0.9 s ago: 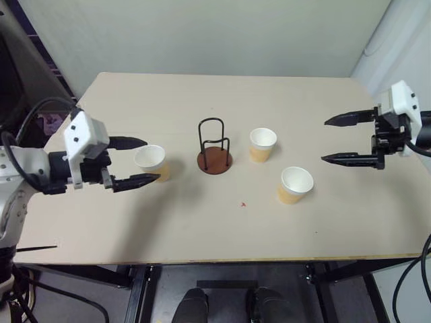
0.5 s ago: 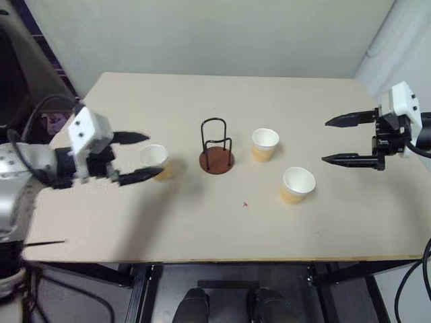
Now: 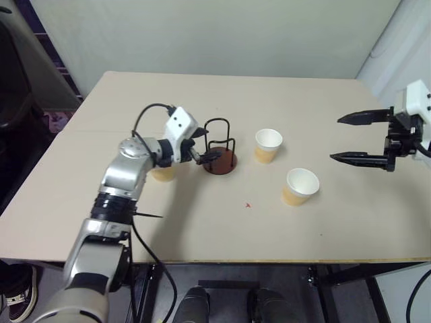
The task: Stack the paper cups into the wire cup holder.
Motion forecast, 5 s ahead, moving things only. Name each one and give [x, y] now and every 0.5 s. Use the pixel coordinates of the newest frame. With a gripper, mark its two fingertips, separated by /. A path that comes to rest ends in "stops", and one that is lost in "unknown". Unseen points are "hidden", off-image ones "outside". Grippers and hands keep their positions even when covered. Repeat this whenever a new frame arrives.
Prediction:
wire cup holder with wooden base: [220, 151] [231, 154] [248, 190] [253, 195] [251, 194] [249, 194] [246, 194] [245, 196] stops
yellow paper cup: [300, 186] [305, 187] [306, 187] [306, 188] [304, 187] [302, 188] [301, 152] [270, 155] [249, 182] [243, 186] [244, 187]
yellow paper cup: [160, 164] [164, 165] [163, 164] [162, 164] [159, 164] [158, 165] [153, 166] stops
left gripper: [209, 131]/[222, 154] [231, 145]/[235, 152] [255, 184]/[254, 187] [252, 186]/[255, 206] [227, 174]/[234, 197] [186, 155]/[191, 186] [162, 150]/[167, 182] [161, 153]/[167, 183] [157, 134]/[167, 164] [185, 130]/[198, 154] [180, 132]/[193, 155]
right gripper: [337, 120]/[329, 155] [346, 120]/[336, 156] [338, 132]/[331, 168] [324, 143]/[321, 180] [307, 168]/[309, 203] [298, 189]/[298, 207] [306, 158]/[301, 165] [278, 157]/[271, 166] [262, 141]/[265, 175] [260, 122]/[255, 149] [253, 144]/[251, 155]

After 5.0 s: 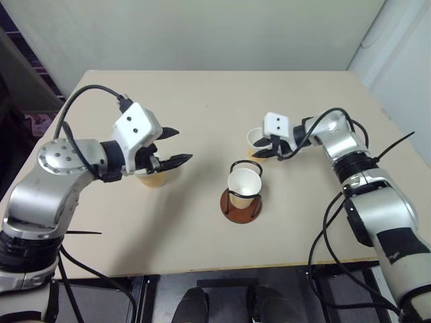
wire cup holder with wooden base: [242, 196] [241, 193] [238, 192] [236, 192] [234, 191] [234, 192] [239, 192] [241, 192] stops
yellow paper cup: [244, 187] [242, 185] [240, 184] [238, 185] [235, 186] [235, 186] [241, 187] [244, 187] stops
yellow paper cup: [260, 144] [269, 127] [251, 146] [241, 172] [236, 183] [235, 183] [241, 184] [244, 184] stops
yellow paper cup: [150, 168] [150, 166] [146, 166] [143, 166] [140, 167] [139, 167] [156, 151] [195, 136] [228, 155] [240, 166] [245, 180]
left gripper: [180, 132]/[193, 155] [174, 130]/[188, 154] [161, 139]/[173, 165] [160, 144]/[171, 171] [134, 150]/[146, 174] [132, 161]/[140, 180] [158, 154]/[165, 166] [189, 140]/[201, 154] [221, 156]/[228, 174] [244, 159]/[235, 192] [257, 141]/[248, 178]
right gripper: [253, 144]/[251, 155] [265, 129]/[261, 136] [254, 148]/[249, 157] [242, 154]/[248, 183] [241, 128]/[246, 166] [242, 112]/[242, 149] [261, 124]/[266, 164] [299, 133]/[303, 172] [323, 135]/[323, 174] [324, 133]/[322, 172] [313, 131]/[313, 169]

